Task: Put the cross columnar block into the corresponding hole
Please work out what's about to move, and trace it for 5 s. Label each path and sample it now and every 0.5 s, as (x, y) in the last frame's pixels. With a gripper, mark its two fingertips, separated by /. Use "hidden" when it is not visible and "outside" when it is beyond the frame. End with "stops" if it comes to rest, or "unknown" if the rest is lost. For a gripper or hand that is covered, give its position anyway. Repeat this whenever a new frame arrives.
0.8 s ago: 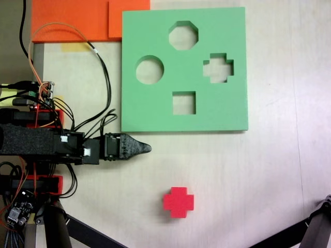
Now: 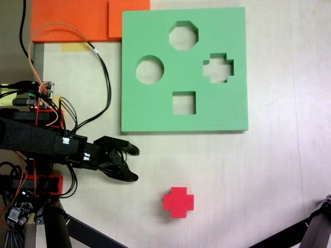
red cross-shaped block: (178, 203) (178, 203) (178, 203) (178, 203) (179, 202) (176, 188) (183, 144) (205, 83) (215, 63) stops
black robot gripper: (139, 153)/(138, 178) (151, 166)/(149, 194) (164, 180)/(160, 211) (175, 186)/(172, 217) (180, 188)/(176, 214) (178, 175)/(172, 200) (183, 132)/(177, 158) (198, 72)/(195, 99) (207, 54)/(205, 80) stops

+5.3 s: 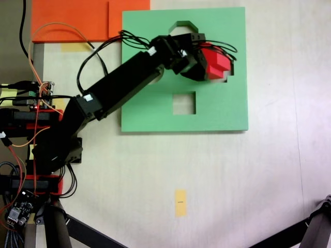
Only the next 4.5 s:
red cross-shaped block: (214, 61) (217, 65) stops
black robot gripper: (206, 52)/(205, 79) (208, 55)/(207, 82) (212, 54)/(211, 81) (220, 54)/(220, 83) (200, 59)/(205, 98) (179, 81)/(187, 122) (157, 154)/(164, 168) (152, 159)/(153, 161) (149, 158)/(150, 160) (149, 158)/(150, 160)

